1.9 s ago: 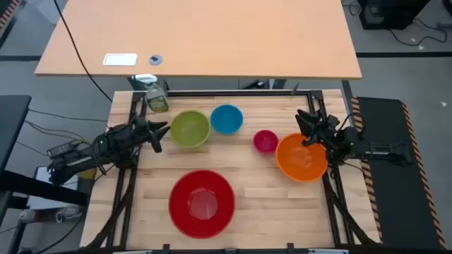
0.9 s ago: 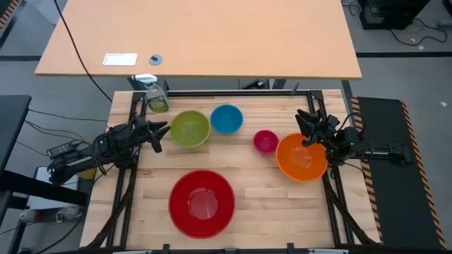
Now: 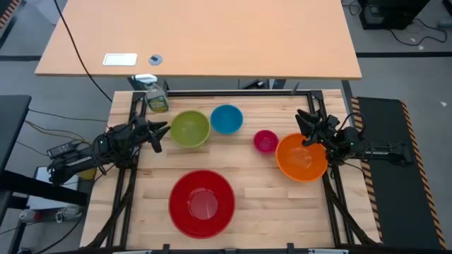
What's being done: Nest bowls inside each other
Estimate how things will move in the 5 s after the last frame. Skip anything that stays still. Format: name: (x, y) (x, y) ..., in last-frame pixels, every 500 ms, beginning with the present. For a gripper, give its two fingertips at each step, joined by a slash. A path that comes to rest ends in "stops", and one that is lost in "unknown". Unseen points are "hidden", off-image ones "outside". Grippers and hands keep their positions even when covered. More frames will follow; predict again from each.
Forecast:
robot's left gripper: (167, 123)/(170, 127) (167, 123)/(170, 127) (167, 123)/(170, 127) (167, 123)/(170, 127) (167, 121)/(170, 126) (166, 117)/(168, 122) (167, 111)/(168, 112) (164, 102)/(162, 103) (179, 106)/(179, 108) (195, 116)/(198, 121) (196, 122)/(198, 128)
robot's right gripper: (296, 114)/(298, 110) (296, 114)/(298, 110) (296, 114)/(298, 110) (296, 114)/(298, 110) (310, 107)/(311, 103) (297, 97)/(299, 94) (278, 90)/(280, 85) (257, 111)/(258, 105) (263, 123)/(264, 117) (278, 136)/(279, 128) (285, 139)/(285, 130)

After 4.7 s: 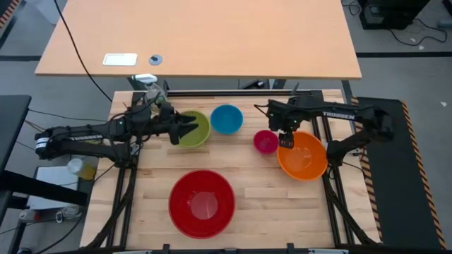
orange bowl: (302, 156) (301, 155) (294, 158) (270, 170) (257, 173) (262, 169) (262, 168) (262, 168) (242, 179) (222, 191) (206, 200)
small pink bowl: (266, 142) (265, 141) (260, 138) (254, 132) stops
robot's left gripper: (196, 118)/(198, 125) (196, 123)/(198, 130) (196, 123)/(198, 130) (196, 123)/(198, 130) (196, 123)/(198, 130) (196, 122)/(198, 130) (196, 123)/(198, 130) (195, 124)/(197, 131) (189, 121)/(191, 129) (186, 120)/(187, 128) (178, 125)/(179, 133)
robot's right gripper: (282, 139)/(283, 129) (287, 140)/(286, 132) (281, 141)/(281, 139) (268, 148)/(268, 148) (263, 149)/(263, 149) (268, 148)/(270, 143) (273, 151)/(274, 149) (268, 149)/(268, 149) (247, 150)/(247, 150) (207, 167)/(207, 166) (211, 176)/(211, 175)

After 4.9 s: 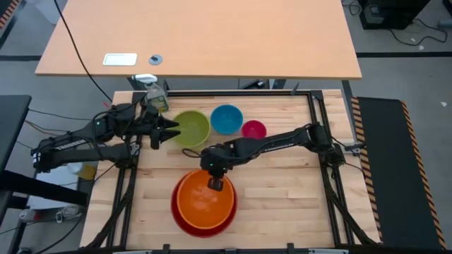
green bowl: (190, 129) (190, 129) (190, 129) (190, 129) (190, 129) (189, 130) (188, 133) (197, 143) (204, 181) (209, 198) (208, 199)
robot's left gripper: (179, 125)/(180, 132) (177, 127)/(179, 135) (167, 140)/(174, 145) (162, 141)/(170, 145) (166, 141)/(175, 141) (171, 135)/(178, 133) (172, 132)/(173, 132) (186, 131)/(187, 132) (197, 164)/(197, 164) (206, 179)/(207, 181) (203, 172)/(208, 182)
robot's right gripper: (210, 174)/(210, 174) (211, 180)/(212, 175) (215, 155)/(217, 147) (227, 151)/(228, 142) (236, 146)/(238, 138) (237, 148)/(239, 141) (237, 148)/(238, 140) (245, 138)/(248, 131) (253, 114)/(258, 108) (247, 114)/(251, 108) (245, 115)/(248, 108)

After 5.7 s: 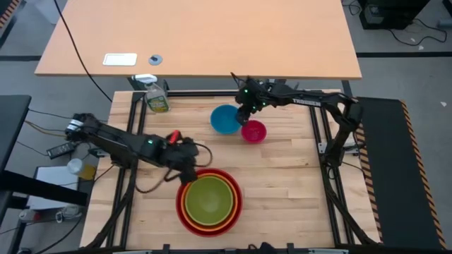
blue bowl: (227, 119) (227, 119) (231, 120) (232, 126) (224, 153) (212, 182) (213, 194) (214, 203) stops
robot's left gripper: (192, 152)/(195, 160) (180, 142)/(185, 146) (187, 140)/(192, 144) (183, 139)/(189, 145) (180, 129)/(187, 135) (184, 120)/(190, 126) (185, 121)/(190, 127) (187, 127)/(190, 134) (184, 130)/(188, 136) (186, 136)/(188, 144) (185, 134)/(188, 141)
robot's right gripper: (237, 115)/(240, 110) (237, 115)/(241, 110) (239, 116)/(240, 114) (236, 115)/(236, 115) (224, 142)/(224, 142) (212, 167)/(212, 166) (210, 188)/(210, 187) (211, 189)/(211, 183) (219, 170)/(220, 162) (243, 151)/(246, 145) (268, 135)/(275, 132)

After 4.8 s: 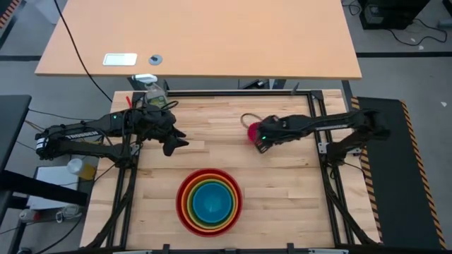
small pink bowl: (259, 133) (259, 133) (258, 134) (251, 138) (235, 148) (223, 172) (219, 191) (219, 201) (217, 203) stops
robot's left gripper: (185, 136)/(188, 143) (185, 135)/(189, 141) (185, 135)/(189, 141) (190, 134)/(193, 140) (193, 126)/(196, 132) (193, 117)/(197, 122) (195, 120)/(198, 126) (195, 126)/(198, 132) (193, 131)/(196, 138) (191, 136)/(194, 142) (186, 148)/(188, 155)
robot's right gripper: (265, 140)/(270, 136) (269, 131)/(277, 130) (263, 134)/(268, 132) (254, 132)/(255, 132) (229, 133)/(229, 131) (223, 161)/(223, 160) (207, 188)/(208, 186) (210, 193)/(209, 192) (214, 199)/(213, 193) (215, 186)/(215, 178) (229, 170)/(231, 163)

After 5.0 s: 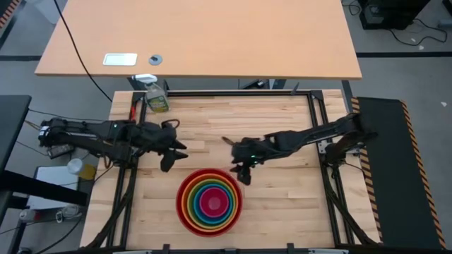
robot's left gripper: (186, 148)/(188, 155) (175, 133)/(177, 138) (163, 122)/(163, 124) (173, 128)/(173, 128) (171, 125)/(171, 125) stops
robot's right gripper: (229, 170)/(231, 163) (253, 141)/(255, 136) (277, 127)/(278, 125) (281, 132)/(282, 131) (279, 135)/(280, 134) (279, 133)/(281, 129) stops

